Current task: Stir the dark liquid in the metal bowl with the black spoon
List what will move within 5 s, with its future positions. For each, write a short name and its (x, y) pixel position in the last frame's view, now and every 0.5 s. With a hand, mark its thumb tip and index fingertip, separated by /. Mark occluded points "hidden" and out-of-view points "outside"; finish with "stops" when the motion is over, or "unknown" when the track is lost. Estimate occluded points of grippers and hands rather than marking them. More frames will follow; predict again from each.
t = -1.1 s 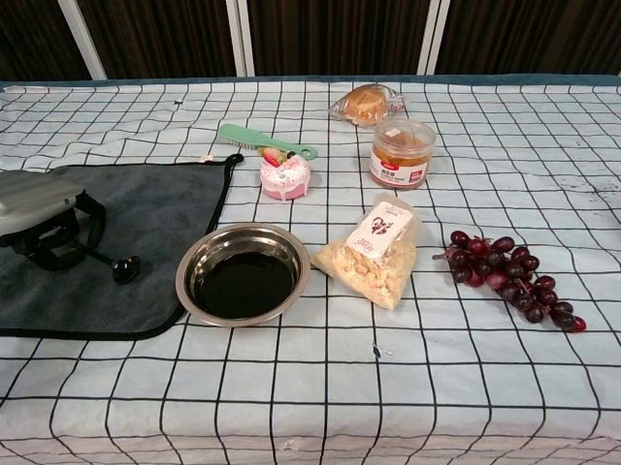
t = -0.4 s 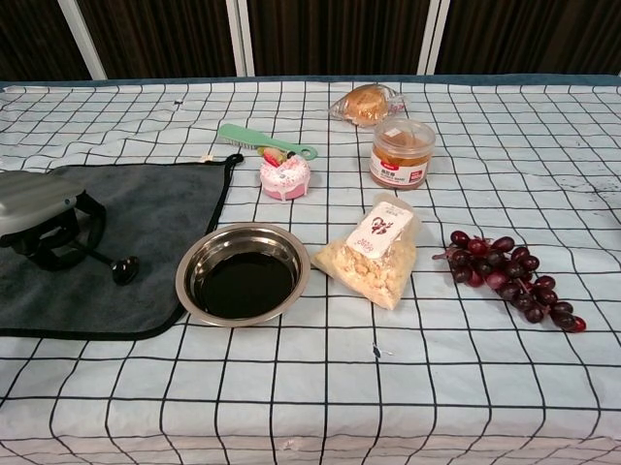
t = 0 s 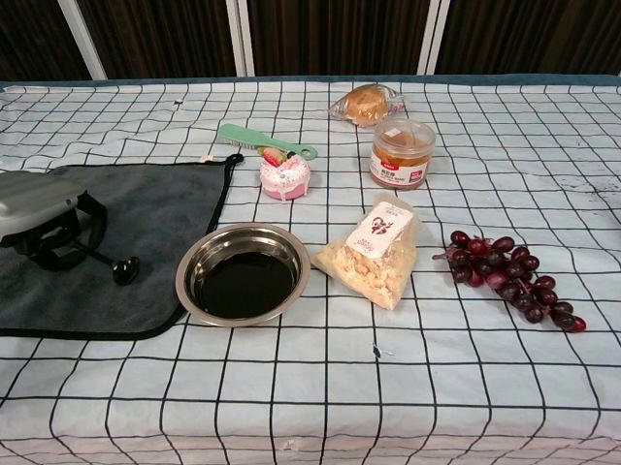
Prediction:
black spoon: (105, 261) (107, 250) (128, 184) (231, 160) (244, 204) (253, 229) (264, 236) (278, 240) (270, 248) (240, 241) (266, 239)
robot hand: (81, 254)/(92, 245) (82, 241)/(93, 232) (100, 168)/(113, 160) (215, 109)/(227, 105) (235, 163)/(247, 158) (247, 193)/(260, 188) (258, 202)/(271, 197) (274, 208)/(287, 203) (267, 215)/(280, 210) (235, 205)/(248, 200) (264, 205)/(276, 201)

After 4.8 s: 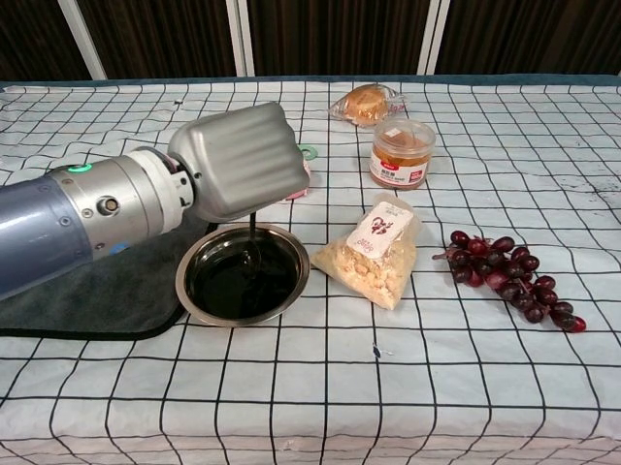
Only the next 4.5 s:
black spoon: (252, 232) (287, 249) (268, 260) (258, 239) (271, 243) (249, 249) (249, 239) (266, 239) (263, 248) (257, 254)
robot hand: (247, 198)/(260, 193) (288, 217)/(301, 212) (267, 230)/(280, 225) (255, 205)/(268, 201) (269, 210)/(282, 205) (247, 215)/(260, 210) (245, 204)/(258, 199) (261, 196)/(305, 182) (193, 151)/(269, 91) (124, 108)/(212, 8)

